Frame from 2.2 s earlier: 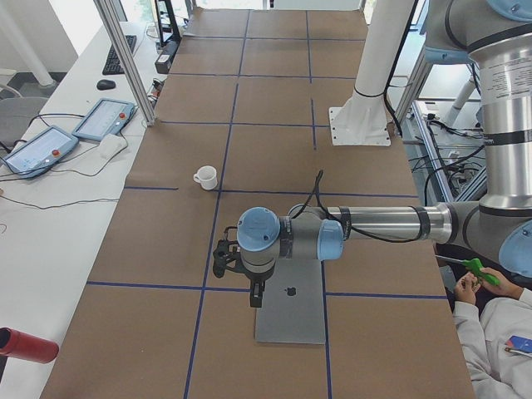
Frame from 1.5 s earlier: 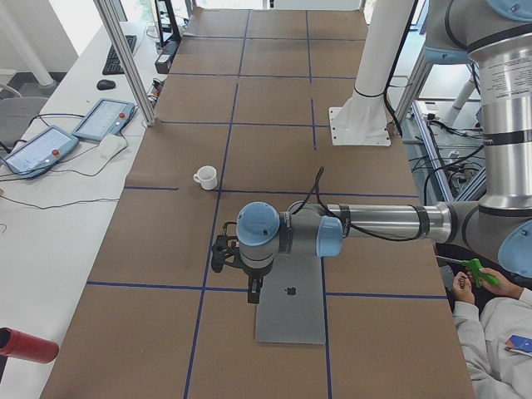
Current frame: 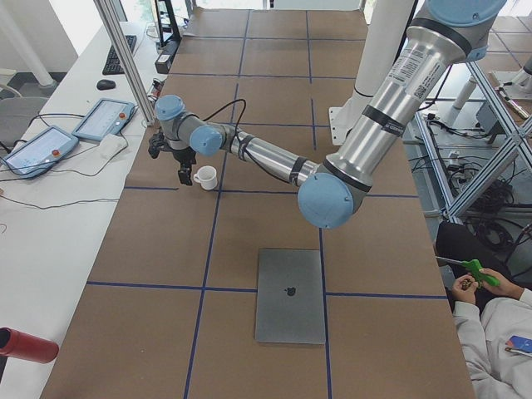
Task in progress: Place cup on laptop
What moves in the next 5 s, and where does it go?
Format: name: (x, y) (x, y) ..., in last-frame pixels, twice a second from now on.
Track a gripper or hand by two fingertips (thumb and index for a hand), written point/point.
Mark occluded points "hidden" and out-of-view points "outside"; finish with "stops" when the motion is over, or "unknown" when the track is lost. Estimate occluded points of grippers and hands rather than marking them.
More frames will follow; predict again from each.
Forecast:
white cup: (206, 177) (206, 177) (206, 177) (205, 177) (204, 176) (207, 185) (232, 214) (266, 250) (284, 273) (286, 281) (287, 288)
green-handled tool: (476, 268) (476, 268) (476, 268) (476, 268) (478, 268) (485, 276) (487, 280) stops
robot gripper: (187, 185)/(185, 181) (188, 184)/(186, 181) (192, 186)/(190, 182) (194, 186)/(193, 182) (192, 182)/(191, 179) (195, 190)/(194, 187) (217, 221)/(217, 217) (247, 259)/(248, 255) (264, 283)/(264, 279) (265, 293)/(266, 289) (267, 300)/(268, 296)
hand on the right: (481, 270)/(474, 277) (481, 270)/(473, 276) (481, 270)/(473, 276) (483, 269)/(475, 276) (486, 267)/(477, 275) (494, 272)/(496, 278) outside outside outside outside outside

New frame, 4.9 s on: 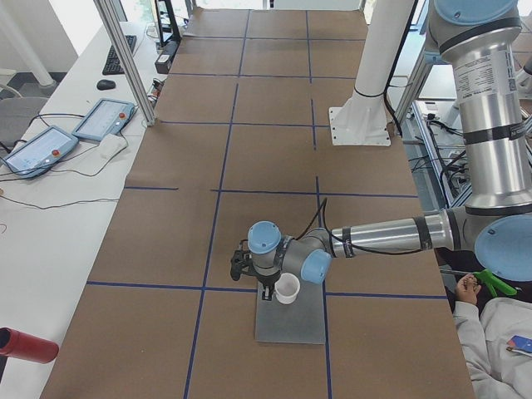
green-handled tool: (487, 280) (487, 280) (487, 280) (487, 280) (487, 280) (487, 280) (487, 280) (487, 280) (486, 278) (483, 273) (480, 268)
robot gripper: (267, 300)/(268, 296) (267, 299)/(268, 294) (268, 298)/(269, 293) (267, 299)/(268, 293) (260, 305)/(262, 298) (253, 312)/(255, 303) (253, 313)/(255, 304) (255, 313)/(257, 304) (255, 312)/(256, 303) (252, 311)/(254, 302) (249, 310)/(251, 301)
hand on the right: outside outside outside (524, 283)/(527, 285) outside outside outside outside (498, 266)/(503, 273) (492, 269)/(487, 272) (486, 271)/(470, 271)

